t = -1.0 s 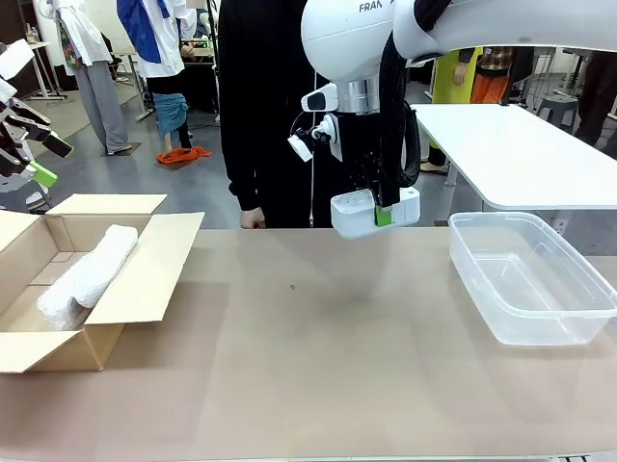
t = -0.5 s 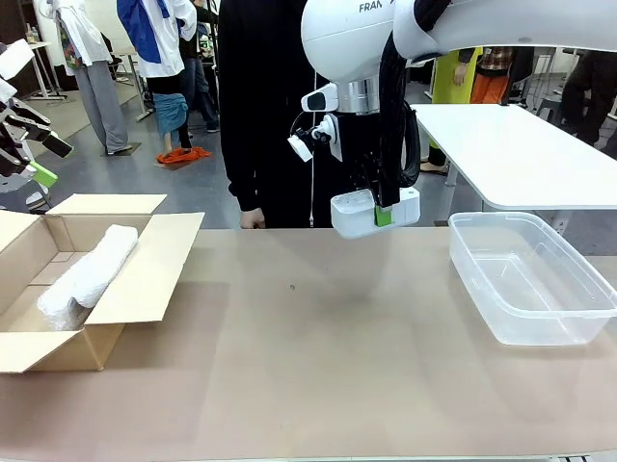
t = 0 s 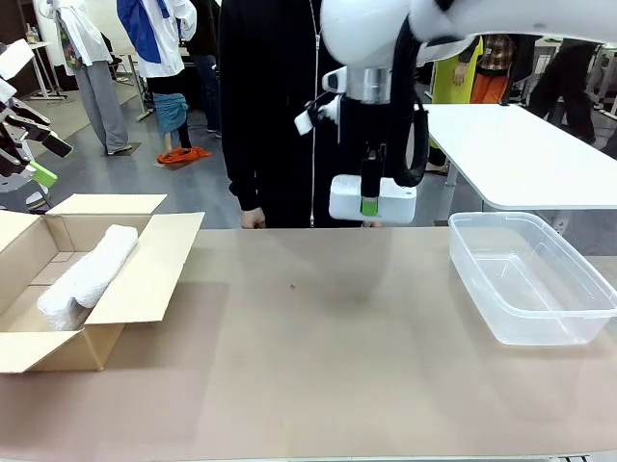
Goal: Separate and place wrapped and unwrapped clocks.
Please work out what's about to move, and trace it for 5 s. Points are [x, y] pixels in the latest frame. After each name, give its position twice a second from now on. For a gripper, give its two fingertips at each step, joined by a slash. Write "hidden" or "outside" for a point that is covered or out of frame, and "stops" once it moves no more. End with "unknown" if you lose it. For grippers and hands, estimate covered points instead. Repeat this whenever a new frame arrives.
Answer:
white rectangular clock: [372, 199] [433, 204] [494, 208] [547, 224] [536, 239] [531, 251] [525, 262] [520, 264] [515, 273] [512, 288] [511, 295]
robot's right gripper: [373, 196]/[370, 214] [435, 186]/[416, 201] [506, 206]/[482, 217] [553, 222]/[526, 227] [542, 238]/[515, 243] [549, 253]/[519, 256] [536, 262]/[502, 262] [531, 266]/[498, 265] [531, 264]/[494, 263] [534, 261]/[493, 260] [537, 245]/[495, 244]

